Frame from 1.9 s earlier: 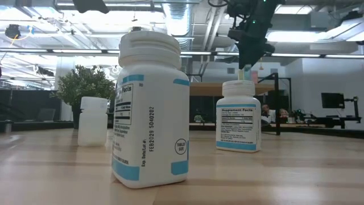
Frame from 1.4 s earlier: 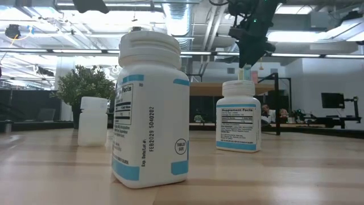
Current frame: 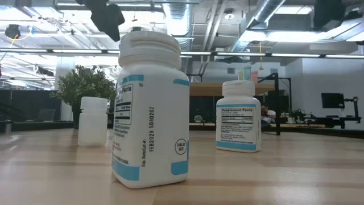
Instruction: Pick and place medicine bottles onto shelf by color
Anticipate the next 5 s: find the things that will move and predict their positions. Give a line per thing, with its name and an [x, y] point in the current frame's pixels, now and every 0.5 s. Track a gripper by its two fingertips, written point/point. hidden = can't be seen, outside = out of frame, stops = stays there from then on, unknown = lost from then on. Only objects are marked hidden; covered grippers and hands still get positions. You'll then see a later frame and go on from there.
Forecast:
small plain white bottle: [93, 121] [93, 121] [93, 121] [93, 121] [94, 116] [111, 83] [158, 43] hidden hidden hidden hidden
robot's left gripper: [117, 41]/[107, 25] [100, 76]/[78, 64] [99, 110]/[75, 108] [106, 113]/[81, 113] [101, 113]/[84, 113] [118, 71]/[111, 65] [162, 43]/[162, 38] [154, 62]/[155, 60] [154, 70]/[155, 68] [154, 71]/[156, 68] [157, 57]/[160, 54]
robot's right gripper: [314, 24]/[314, 32] [326, 33]/[326, 40] stops

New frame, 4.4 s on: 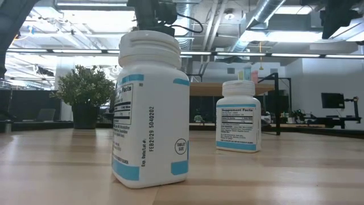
small plain white bottle: hidden hidden hidden hidden hidden hidden hidden hidden hidden [209, 52] [203, 48]
robot's left gripper: [154, 70]/[156, 68] [156, 63]/[158, 60] [168, 32]/[171, 26] [207, 16]/[207, 6] [216, 52]/[220, 44] [222, 95]/[226, 91] [224, 115]/[228, 116] [229, 115]/[234, 116] [232, 114]/[234, 115] [214, 73]/[216, 70] [197, 48]/[199, 46]
robot's right gripper: [325, 32]/[324, 39] [326, 32]/[325, 39] [325, 32]/[324, 39] [327, 32]/[326, 39] [335, 20]/[335, 29] [340, 14]/[340, 24] stops

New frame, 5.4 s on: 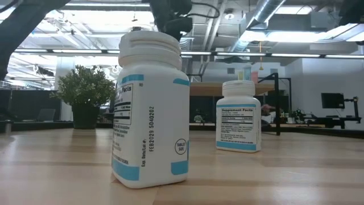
robot's left gripper: [178, 62]/[179, 61] [174, 68]/[175, 67] [175, 69]/[176, 68] [173, 70]/[174, 69] [173, 68]/[175, 67] [169, 51]/[170, 50] [148, 35]/[149, 30] [124, 34]/[122, 27] [126, 33]/[125, 23] [131, 32]/[130, 22] [135, 28]/[135, 18]
robot's right gripper: [341, 16]/[341, 25] [341, 16]/[341, 25] [341, 16]/[342, 26] [341, 16]/[342, 26] [341, 16]/[342, 26] [343, 17]/[344, 27] [340, 19]/[342, 27] [338, 20]/[340, 29] [325, 18]/[327, 27] [318, 12]/[320, 21] outside/[306, 9]

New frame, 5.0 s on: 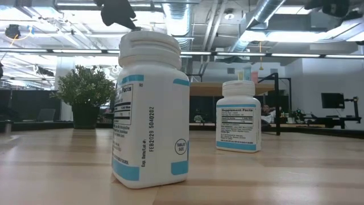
white bottle with printed label: hidden hidden hidden hidden hidden hidden hidden hidden [196, 47] [200, 64] [198, 70]
robot's left gripper: [135, 28]/[135, 18] [136, 24]/[132, 13] [139, 51]/[136, 37] [144, 73]/[137, 65] [150, 107]/[145, 107] [152, 109]/[145, 110] [157, 101]/[154, 100] [196, 31]/[197, 27] [193, 41]/[196, 40] [199, 60]/[201, 59] [195, 66]/[197, 66]
robot's right gripper: outside/[306, 9] [317, 9]/[317, 19] [317, 10]/[317, 19] [327, 15]/[327, 31] [327, 16]/[328, 31] [329, 17]/[330, 33] stops

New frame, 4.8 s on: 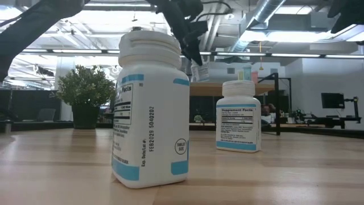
white bottle with printed label: [200, 69] [195, 71] [193, 72] [193, 72] [192, 72] [192, 72] [193, 72] [196, 72] [202, 73] stops
robot's left gripper: [198, 65]/[200, 65] [193, 67]/[194, 67] [192, 68]/[193, 68] [201, 62]/[204, 62] [189, 47]/[190, 48] [184, 59]/[184, 59] [184, 67]/[184, 67] [185, 76]/[185, 76] [194, 73]/[194, 73] [183, 53]/[183, 52] [176, 2]/outside

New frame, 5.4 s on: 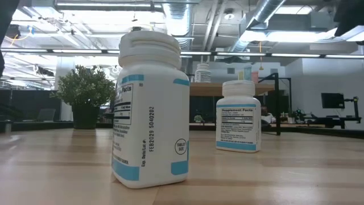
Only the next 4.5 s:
white supplement bottle with blue stripes: [151, 110] [151, 110] [151, 110] [151, 110] [151, 110] [151, 110] [149, 110] [159, 81] [193, 35] [213, 35]
robot's left gripper: outside outside [141, 8]/outside [140, 61]/[79, 46] [165, 94]/[106, 93] [171, 83]/[102, 75] [179, 101]/[113, 102] [167, 99]/[140, 89] [206, 20]/[200, 5] [211, 42]/[212, 38]
robot's right gripper: [335, 22]/[336, 36] [337, 24]/[339, 37] [344, 20]/[346, 36] [345, 19]/[348, 35] [346, 19]/[348, 35] [347, 20]/[349, 36] [347, 20]/[349, 36] [353, 24]/[355, 39] stops

